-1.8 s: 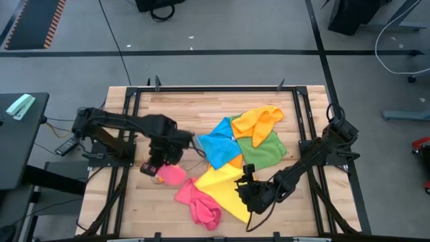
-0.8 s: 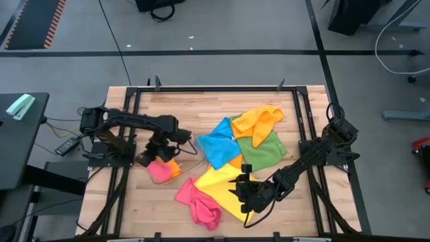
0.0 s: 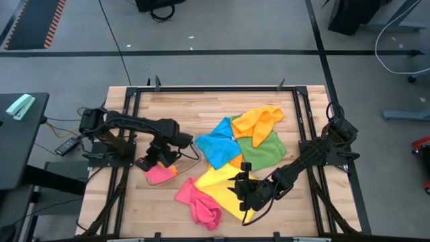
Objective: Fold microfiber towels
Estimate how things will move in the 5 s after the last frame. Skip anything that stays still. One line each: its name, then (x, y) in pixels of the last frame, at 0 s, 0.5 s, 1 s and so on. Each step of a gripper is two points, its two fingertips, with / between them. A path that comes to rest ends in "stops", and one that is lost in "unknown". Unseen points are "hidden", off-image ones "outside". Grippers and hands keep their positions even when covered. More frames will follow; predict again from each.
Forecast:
robot's left gripper: (148, 170)/(148, 170) (149, 166)/(148, 167) (154, 166)/(152, 168) (157, 156)/(152, 161) (163, 151)/(158, 158) (157, 167)/(153, 172) (165, 169)/(163, 171) (163, 167)/(161, 170) (170, 166)/(169, 168) (195, 182)/(194, 185) (189, 185)/(189, 188)
robot's right gripper: (228, 187)/(229, 179) (228, 187)/(228, 179) (228, 188)/(228, 180) (228, 189)/(228, 181) (228, 190)/(228, 182) (228, 191)/(229, 182) (228, 191)/(228, 183) (229, 192)/(229, 184) (229, 194)/(229, 186) (222, 213)/(220, 204) (207, 229)/(203, 220)

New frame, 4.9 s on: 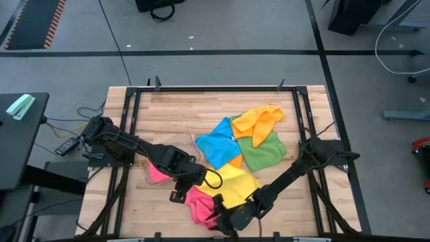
pink towel with white tag: (200, 204) (200, 204) (200, 204) (220, 191) (239, 179) (247, 184) (245, 184) (245, 184) (245, 184) (243, 178) (241, 173)
robot's left gripper: (190, 185)/(189, 188) (188, 185)/(188, 187) (188, 185)/(188, 187) (195, 185)/(194, 187) (205, 179)/(204, 182) (226, 164)/(224, 172) (232, 168)/(227, 182) (237, 178)/(231, 189) (235, 189)/(231, 196) (238, 179)/(233, 189) (239, 172)/(232, 185)
robot's right gripper: (209, 228)/(206, 220) (204, 225)/(202, 215) (205, 219)/(204, 218) (219, 204)/(219, 203) (242, 179)/(242, 178) (252, 180)/(252, 180) (252, 183)/(252, 182) (251, 182)/(251, 181) (256, 185)/(256, 185) (249, 175)/(249, 174) (248, 169)/(247, 169)

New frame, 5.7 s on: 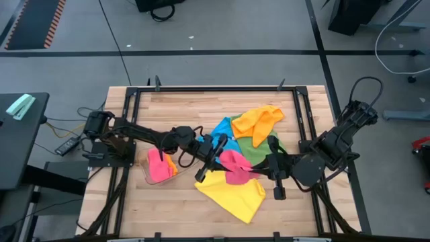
robot's left gripper: (235, 168)/(234, 171) (226, 194)/(226, 195) (230, 169)/(230, 169) (231, 145)/(231, 148) (225, 135)/(226, 143) (217, 131)/(218, 143) (216, 125)/(217, 137) (215, 127)/(215, 136) (216, 130)/(215, 138) (215, 134)/(214, 142) (224, 136)/(223, 143)
robot's right gripper: (249, 171)/(249, 171) (249, 194)/(249, 193) (242, 170)/(242, 169) (243, 145)/(243, 145) (246, 145)/(247, 138) (236, 177)/(235, 169) (228, 198)/(225, 189) (231, 196)/(230, 192) (233, 183)/(233, 183) (248, 179)/(248, 179) (253, 188)/(253, 188)

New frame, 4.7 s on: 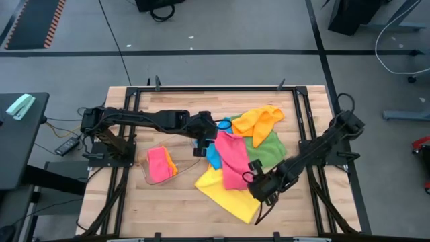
robot's left gripper: (215, 134)/(215, 142) (228, 137)/(227, 145) (228, 136)/(228, 146) (231, 140)/(230, 145) (232, 140)/(232, 143) (234, 136)/(233, 144) (231, 133)/(231, 140) (231, 138)/(230, 140) (237, 137)/(237, 137) stops
robot's right gripper: (253, 184)/(253, 184) (252, 188)/(252, 188) (249, 189)/(248, 189) (247, 190)/(247, 189) (246, 189)/(246, 188) (246, 189)/(246, 188) (245, 189)/(245, 188) (245, 189)/(245, 188) (248, 188)/(247, 187) (255, 189)/(255, 188) (258, 188)/(257, 187)

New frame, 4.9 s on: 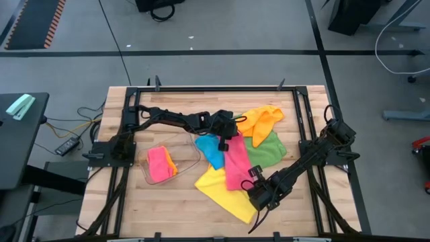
robot's left gripper: (239, 135)/(238, 136) (239, 133)/(238, 140) (234, 137)/(233, 146) (233, 141)/(232, 148) (233, 148)/(230, 156) (231, 151)/(229, 158) (230, 171)/(225, 178) (234, 177)/(227, 182) (237, 185)/(231, 188) (232, 187)/(232, 188) (230, 193)/(230, 193)
robot's right gripper: (257, 188)/(257, 187) (257, 191)/(255, 187) (254, 192)/(251, 187) (252, 184)/(250, 179) (254, 184)/(252, 180) (253, 185)/(253, 183) (252, 183)/(252, 182) (252, 185)/(251, 183) (251, 186)/(251, 185) (251, 189)/(250, 184) (242, 199)/(240, 191)

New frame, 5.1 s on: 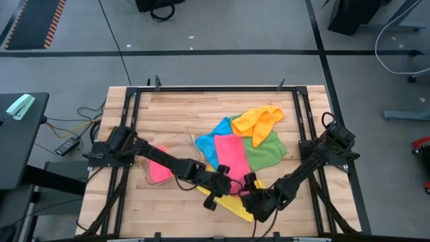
pink towel with white tag: (232, 164) (231, 169) (231, 169) (232, 172) (235, 180) (237, 187) (239, 192) (240, 189) stops
robot's left gripper: (230, 195)/(229, 196) (231, 194)/(231, 195) (230, 195)/(230, 196) (229, 197)/(229, 197) (227, 213)/(226, 214) (230, 216)/(229, 219) (221, 217)/(221, 217) (224, 213)/(224, 215) (226, 207)/(226, 210) (228, 203)/(228, 205) (235, 195)/(235, 199)
robot's right gripper: (242, 199)/(240, 191) (240, 203)/(238, 194) (238, 200)/(237, 192) (241, 197)/(241, 196) (255, 220)/(255, 219) (257, 224)/(257, 224) (249, 202)/(249, 201) (248, 192)/(248, 191) (252, 190)/(251, 184) (257, 187)/(255, 180) (254, 208)/(251, 201)

